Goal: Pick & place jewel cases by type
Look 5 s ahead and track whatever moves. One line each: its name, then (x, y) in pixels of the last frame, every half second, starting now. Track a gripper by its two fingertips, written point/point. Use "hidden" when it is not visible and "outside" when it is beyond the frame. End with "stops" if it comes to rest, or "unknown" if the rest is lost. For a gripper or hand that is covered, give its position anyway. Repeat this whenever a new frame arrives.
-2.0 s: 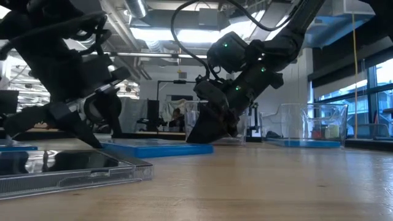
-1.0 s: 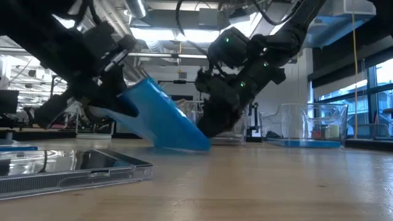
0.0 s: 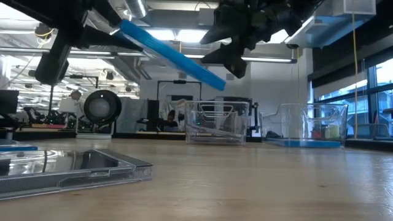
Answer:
blue plastic disc case: (171, 56) (168, 50) (176, 37) (184, 24) (191, 14) (193, 13) (196, 11) (216, 25) (246, 50) (274, 76) (294, 99)
robot's left gripper: (146, 46)/(145, 48) (145, 37)/(144, 40) (153, 16)/(152, 19) (156, 8)/(155, 11) (157, 7)/(156, 10) (158, 3)/(156, 9) outside/(143, 6) outside outside (152, 22)/(155, 24) (160, 55)/(161, 57)
robot's right gripper: (201, 43)/(202, 59) (197, 39)/(201, 67) (203, 2)/(201, 38) (204, 6)/(202, 30) (203, 12)/(202, 24) (204, 13)/(203, 21) (203, 13)/(202, 20) (200, 31)/(200, 37) (226, 15)/(225, 20) (286, 57)/(288, 59) (299, 79)/(302, 81)

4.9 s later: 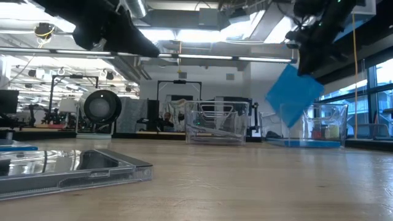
blue plastic disc case: (294, 96) (292, 114) (297, 127) (301, 138) stops
clear jewel case with black tray: (52, 171) (52, 171) (52, 171) (52, 171) (52, 171) (52, 171) (50, 170) (53, 171) (80, 173) (80, 173) (83, 172)
robot's left gripper: (159, 52)/(160, 54) (162, 60)/(162, 62) (161, 61)/(162, 63) (161, 60)/(161, 63) (159, 61)/(156, 63) (120, 56)/(107, 52) (31, 103)/(2, 96) outside (80, 124)/(60, 133) (20, 119)/outside outside
robot's right gripper: (299, 75)/(302, 76) (295, 95)/(298, 96) (296, 97)/(302, 99) (295, 96)/(304, 98) (265, 54)/(270, 60) (249, 29)/(246, 39) (233, 72)/(226, 80) (225, 81)/(219, 88) (218, 75)/(213, 82) (222, 84)/(216, 91) (225, 90)/(218, 97)

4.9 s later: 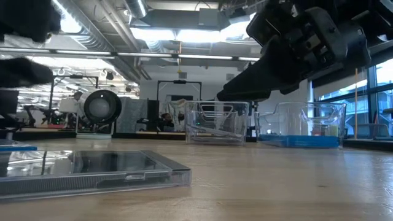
clear jewel case with black tray: (80, 173) (97, 172) (114, 171) (153, 167) (179, 160) stops
robot's left gripper: outside (26, 176)/outside (61, 163)/(40, 168) (114, 149)/(107, 155) (162, 140)/(158, 146) (157, 113)/(153, 117) (143, 98)/(135, 99) (149, 95)/(139, 96) (137, 100)/(120, 94) (111, 127)/(95, 130) (107, 156)/(95, 159)
robot's right gripper: (225, 90)/(218, 97) (244, 122)/(235, 126) (246, 137)/(235, 139) (258, 155)/(245, 153) (263, 160)/(249, 157) (265, 159)/(252, 158) (260, 158)/(249, 157) stops

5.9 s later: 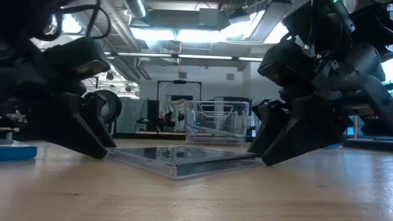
clear jewel case with black tray: (181, 160) (183, 159) (184, 154) (185, 147) (186, 143) (187, 133) (187, 126) (189, 121) stops
robot's left gripper: (116, 156)/(108, 162) (130, 152)/(122, 156) (131, 146)/(123, 149) (133, 129)/(125, 131) (135, 123)/(127, 125) (142, 108)/(133, 112) (148, 83)/(139, 93) (149, 85)/(142, 96) (151, 80)/(143, 94) (152, 78)/(144, 91) (150, 81)/(142, 91)
robot's right gripper: (266, 167)/(251, 162) (257, 167)/(245, 162) (257, 167)/(245, 163) (258, 168)/(246, 163) (263, 172)/(250, 167) (265, 172)/(251, 167) (261, 168)/(248, 164) (261, 167)/(247, 163) (258, 166)/(245, 161) (259, 167)/(246, 163) (266, 167)/(251, 166)

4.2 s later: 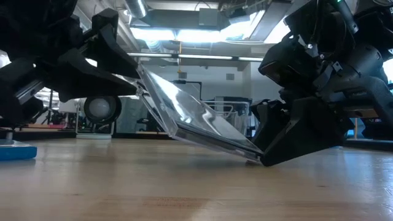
clear jewel case with black tray: (191, 118) (192, 119) (191, 119) (189, 127) (178, 155) (177, 155) (177, 155) (177, 155) (177, 155) (176, 157) (175, 160)
robot's left gripper: (152, 78)/(144, 91) (151, 81)/(143, 91) (150, 81)/(142, 91) (150, 82)/(143, 92) (159, 100)/(156, 103) (149, 95)/(142, 96) (124, 110)/(122, 104) (129, 145)/(128, 140) (129, 171)/(129, 170) (117, 183)/(117, 183) (104, 185)/(104, 185)
robot's right gripper: (257, 166)/(244, 160) (262, 168)/(248, 165) (268, 167)/(253, 167) (270, 168)/(253, 166) (264, 166)/(247, 162) (258, 167)/(244, 161) (238, 155)/(230, 151) (206, 128)/(206, 124) (208, 150)/(206, 144) (224, 164)/(218, 158) (250, 178)/(241, 170)

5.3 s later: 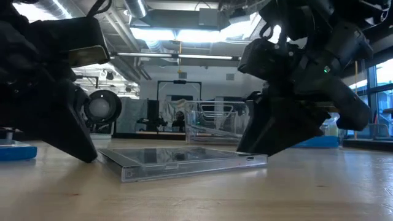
clear jewel case with black tray: (174, 161) (174, 161) (174, 161) (174, 161) (174, 161) (171, 161) (172, 161) (174, 161) (176, 160) (180, 147) (184, 133)
robot's left gripper: (98, 161)/(98, 161) (108, 116)/(108, 116) (119, 111)/(114, 110) (113, 113)/(100, 102) (87, 149)/(73, 156) (105, 155)/(91, 166) (111, 163)/(102, 167) (116, 146)/(107, 150) (121, 138)/(111, 142) (125, 113)/(115, 114) (145, 79)/(136, 80)
robot's right gripper: (263, 179)/(251, 170) (282, 146)/(272, 141) (285, 143)/(272, 140) (280, 164)/(268, 157) (275, 159)/(263, 153) (270, 177)/(259, 169) (272, 181)/(260, 171) (272, 182)/(260, 172) (270, 180)/(259, 170) (272, 181)/(260, 171) (270, 179)/(257, 168)

